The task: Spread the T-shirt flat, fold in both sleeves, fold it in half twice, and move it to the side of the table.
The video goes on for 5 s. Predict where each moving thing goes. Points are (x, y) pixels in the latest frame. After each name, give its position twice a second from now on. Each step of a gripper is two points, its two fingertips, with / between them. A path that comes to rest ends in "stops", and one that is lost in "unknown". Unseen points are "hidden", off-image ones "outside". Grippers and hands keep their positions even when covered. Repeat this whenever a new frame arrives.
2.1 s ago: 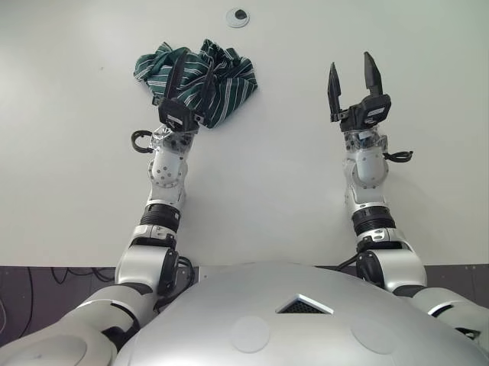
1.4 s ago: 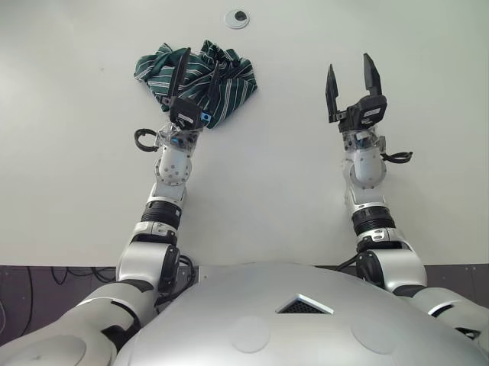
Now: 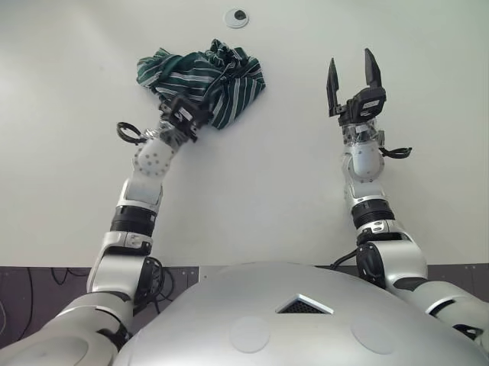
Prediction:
green striped T-shirt: (203, 82) (250, 121) (250, 121) (250, 121) (250, 121) (250, 121) (250, 121) (237, 113) (236, 134) (252, 179) (256, 186)
left gripper: (203, 77)/(223, 88) (261, 147)/(273, 167) (214, 112)/(232, 134) (193, 109)/(212, 129) (199, 114)/(216, 134) (190, 116)/(205, 132) (186, 117)/(192, 124) (167, 70)/(173, 76) (162, 50)/(167, 56) (188, 104)/(191, 108) (204, 151)/(206, 154)
right gripper: (332, 57)/(366, 48) (319, 71)/(350, 46) (296, 115)/(316, 88) (291, 122)/(311, 97) (292, 121)/(311, 96) (287, 120)/(307, 95) (287, 120)/(306, 95) (276, 123)/(289, 97) (283, 165)/(284, 134) (293, 190)/(291, 161) (273, 141)/(282, 122)

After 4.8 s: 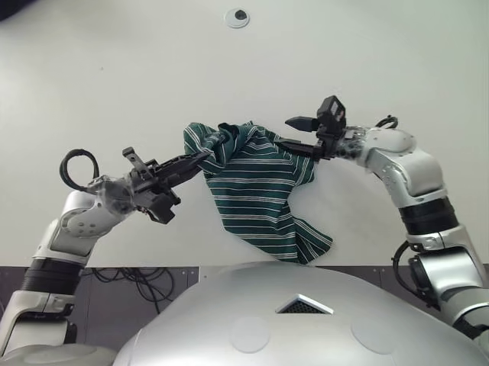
green striped T-shirt: (257, 186) (255, 186) (255, 186) (254, 183) (263, 118) (272, 53) (274, 34) (266, 84) (258, 133) (255, 154) (256, 154)
left gripper: (208, 152)/(210, 155) (199, 149)/(201, 153) (200, 146)/(202, 150) (191, 126)/(193, 130) outside outside outside outside (201, 221)/(199, 238) (184, 210)/(186, 226) (157, 192)/(164, 205)
right gripper: (274, 142)/(285, 122) (270, 140)/(277, 122) (267, 136)/(268, 133) (273, 133)/(274, 130) outside outside outside outside (358, 191)/(364, 181) (356, 192)/(361, 182) (353, 193)/(356, 182)

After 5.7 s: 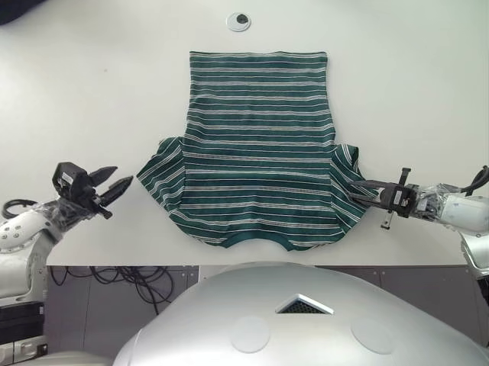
left gripper: (118, 167)/(133, 176) (143, 173)/(154, 177) (159, 172)/(163, 176) (195, 156)/(200, 161) (208, 152)/(218, 160) (222, 149)/(236, 159) (222, 155)/(237, 171) (195, 175)/(206, 194) (171, 195)/(178, 215) (178, 203)/(181, 224) (194, 212)/(195, 230)
right gripper: (348, 195)/(350, 183) (346, 195)/(348, 183) (347, 195)/(349, 183) (349, 195)/(351, 183) (364, 197)/(367, 189) (379, 200)/(384, 195) (369, 197)/(373, 191) (341, 186)/(344, 181) (306, 178)/(310, 174) (322, 194)/(327, 183) (330, 217)/(334, 204)

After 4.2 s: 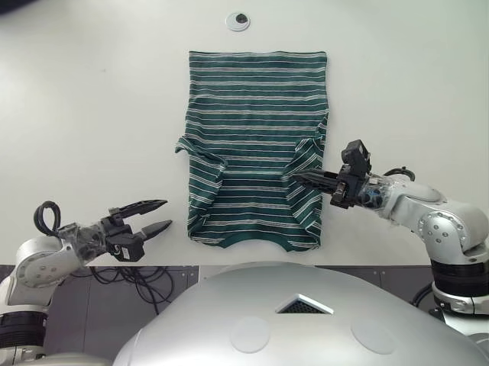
green striped T-shirt: (256, 149) (256, 149) (256, 149) (256, 149) (256, 158) (256, 158) (254, 131) (251, 126) (253, 125) (263, 129) (265, 130)
left gripper: (167, 201)/(173, 221) (185, 204)/(187, 226) (200, 218)/(200, 233) (208, 228)/(207, 236) (199, 228)/(199, 234) (189, 183)/(190, 189) (192, 92)/(195, 97) (183, 65)/(189, 71) (201, 113)/(203, 123) (236, 93)/(237, 100) (207, 78)/(212, 95)
right gripper: (290, 177)/(295, 173) (342, 205)/(348, 190) (322, 225)/(325, 214) (311, 238)/(312, 231) (324, 237)/(324, 231) (336, 191)/(337, 185) (324, 99)/(328, 94) (320, 82)/(326, 75) (309, 123)/(316, 107) (260, 185)/(257, 169) (304, 162)/(308, 144)

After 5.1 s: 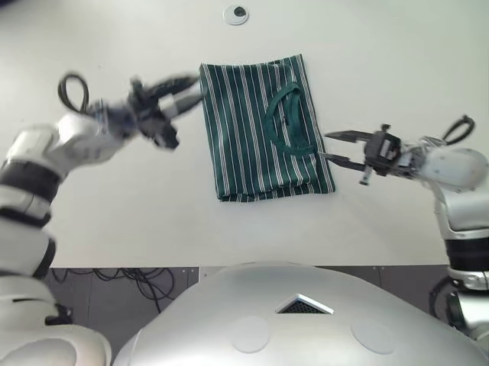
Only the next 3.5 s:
green striped T-shirt: (265, 130) (266, 133) (267, 135) (267, 138) (276, 171) (272, 177) (267, 175) (349, 89)
left gripper: (198, 77)/(204, 96) (207, 114)/(211, 129) (217, 152)/(219, 162) (226, 189)/(226, 195) (220, 177)/(220, 183) (213, 153)/(214, 159) (182, 97)/(191, 104) (144, 6)/(160, 8)
right gripper: (318, 154)/(324, 135) (315, 168)/(320, 153) (313, 182)/(315, 172) (310, 197)/(311, 190) (322, 179)/(326, 172) (331, 153)/(333, 141) (282, 174)/(290, 149) (352, 82)/(374, 79)

